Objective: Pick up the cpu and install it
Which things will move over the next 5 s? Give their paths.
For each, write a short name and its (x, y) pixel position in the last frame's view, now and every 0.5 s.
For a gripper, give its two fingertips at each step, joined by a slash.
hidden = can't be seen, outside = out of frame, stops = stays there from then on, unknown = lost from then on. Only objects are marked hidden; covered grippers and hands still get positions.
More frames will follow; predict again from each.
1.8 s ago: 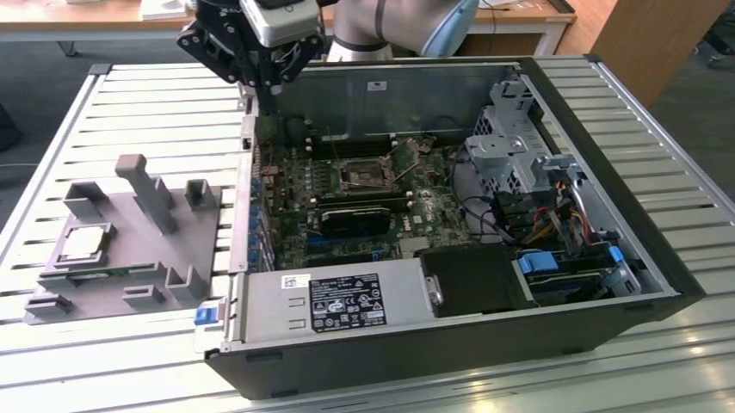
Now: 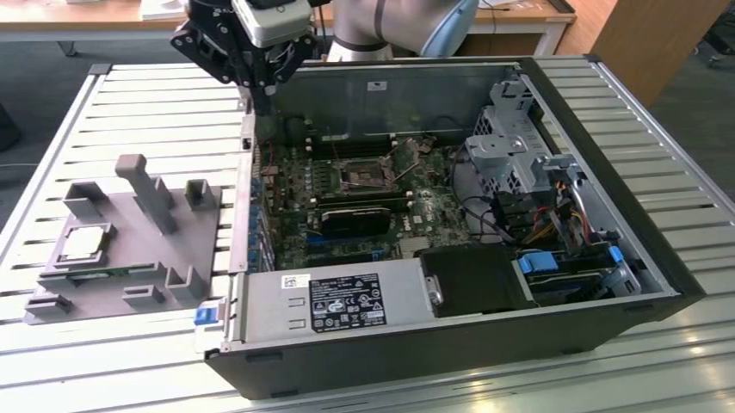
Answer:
gripper: (268, 129)/(268, 129) (266, 129)/(266, 129) (265, 129)/(265, 129) (264, 130)/(263, 130) (262, 130)/(261, 130) (260, 130)/(260, 130) (257, 130)/(257, 130) stops

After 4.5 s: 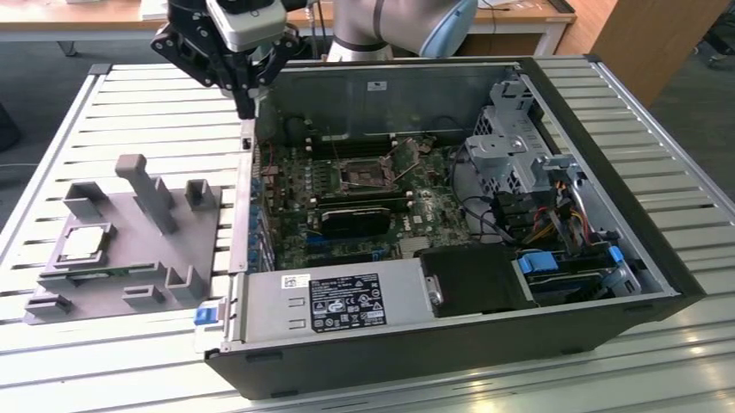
gripper: (253, 132)/(252, 132) (252, 133)/(252, 133) (251, 133)/(250, 133) (247, 133)/(247, 133) (236, 135)/(235, 135) (226, 136)/(226, 136) (222, 137)/(222, 138) (219, 138)/(218, 138) (216, 139)/(215, 139) stops

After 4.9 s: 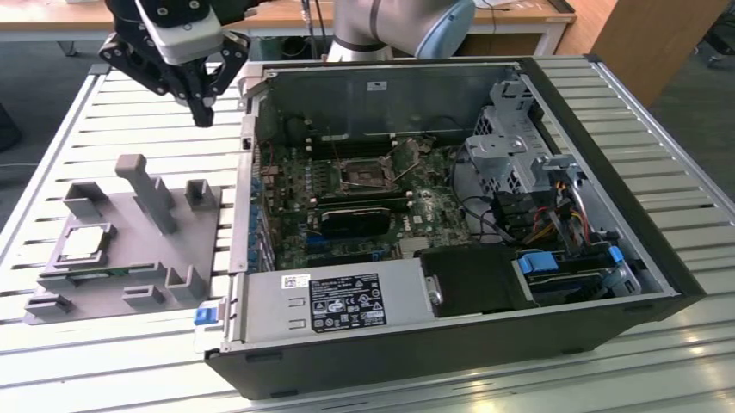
gripper: (212, 141)/(211, 141) (210, 141)/(209, 141) (208, 142)/(208, 142) (205, 144)/(204, 144) (201, 145)/(201, 146) (199, 147)/(198, 147) (197, 148)/(196, 148) (195, 149)/(195, 149) (193, 150)/(193, 150) (184, 151)/(184, 151) (168, 153)/(167, 153)

